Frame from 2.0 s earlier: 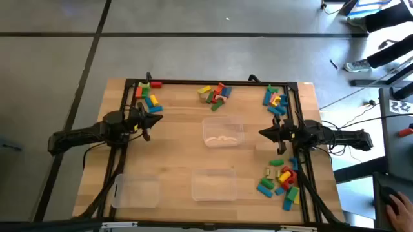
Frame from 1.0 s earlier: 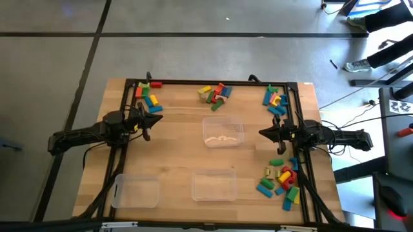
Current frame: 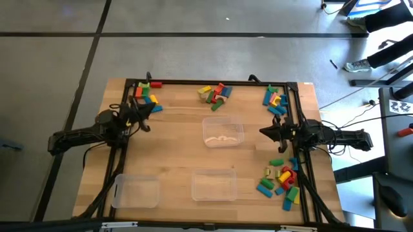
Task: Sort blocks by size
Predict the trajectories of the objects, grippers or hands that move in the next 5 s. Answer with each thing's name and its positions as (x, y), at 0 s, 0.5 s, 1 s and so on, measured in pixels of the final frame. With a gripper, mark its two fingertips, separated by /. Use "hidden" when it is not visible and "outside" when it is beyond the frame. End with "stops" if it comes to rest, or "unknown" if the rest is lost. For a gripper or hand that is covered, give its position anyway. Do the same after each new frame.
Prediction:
robot's left gripper: (156, 103)/(156, 103) (156, 97)/(156, 97) (173, 94)/(173, 94) (199, 92)/(199, 92) (207, 91)/(207, 92) (202, 92)/(207, 97) (201, 92)/(206, 97) (200, 95)/(205, 99) (201, 92)/(205, 97) (202, 96)/(206, 102) (204, 96)/(206, 100)
robot's right gripper: (259, 131)/(259, 131) (257, 127)/(257, 127) (249, 117)/(249, 116) (250, 108)/(251, 108) (251, 106)/(251, 106) (246, 104)/(249, 101) (244, 105)/(249, 99) stops

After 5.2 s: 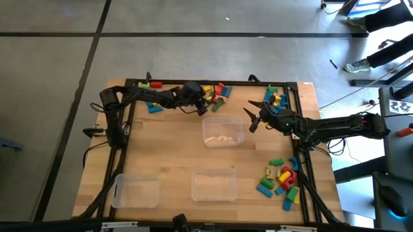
robot's left gripper: (205, 96)/(207, 100) (212, 107)/(213, 113) (211, 127)/(211, 133) (211, 125)/(211, 131) (211, 124)/(212, 130) (210, 124)/(211, 130) (206, 120)/(207, 130) (180, 96)/(185, 104) (161, 86)/(169, 91) (155, 89)/(163, 93) (152, 95)/(160, 99)

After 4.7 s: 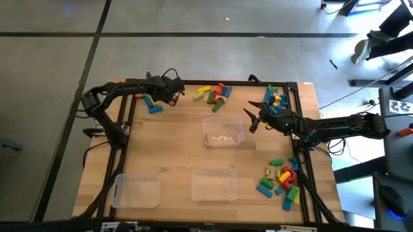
yellow cylinder block: (154, 100) hidden hidden hidden hidden hidden (197, 103) (205, 110) (212, 119) (213, 120) (214, 126)
robot's left gripper: (154, 91)/(162, 95) (150, 97)/(158, 101) (154, 100)/(161, 103) (156, 97)/(163, 100) (157, 96)/(162, 99) (160, 98)/(164, 101) (182, 97)/(186, 101) (205, 110)/(207, 116) (211, 117)/(213, 123) (211, 119)/(213, 124) (210, 116)/(213, 124)

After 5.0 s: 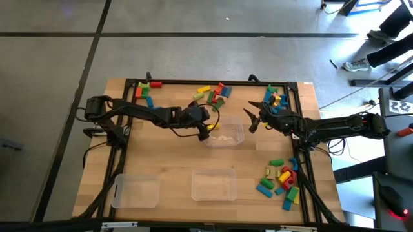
light green cylinder block: (199, 96) (199, 96) (199, 96) (199, 96) (199, 96) (199, 96) (201, 96) (206, 102) (212, 116) (215, 124) (214, 126)
robot's left gripper: (210, 116)/(213, 124) (198, 93)/(204, 100) (193, 90)/(199, 96) (195, 92)/(201, 97) (195, 94)/(200, 99) (193, 95)/(196, 99) (195, 96)/(197, 99) (203, 101)/(205, 106) (208, 116)/(209, 121) (209, 122)/(210, 127) (209, 122)/(210, 127)

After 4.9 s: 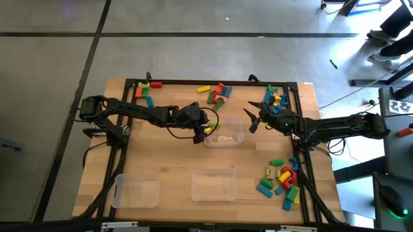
robot's left gripper: (209, 122)/(210, 127) (209, 119)/(210, 129) (197, 113)/(200, 123) (174, 101)/(181, 109) (158, 92)/(167, 98) (152, 92)/(161, 97) (147, 94)/(157, 97) (145, 97)/(154, 99) (145, 101)/(154, 103) stops

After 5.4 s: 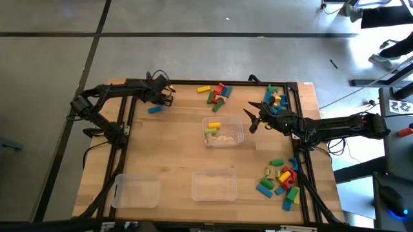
blue cylinder block: hidden hidden hidden (217, 116) (226, 119) (230, 122) (228, 126) stops
robot's left gripper: (158, 99)/(162, 100) (180, 100)/(184, 102) (203, 107)/(206, 111) (219, 116)/(221, 121) (228, 117)/(230, 122) (230, 118)/(231, 124) (230, 117)/(231, 125) (216, 108)/(217, 117) (192, 94)/(195, 102) (180, 86)/(184, 94) (172, 82)/(178, 89)

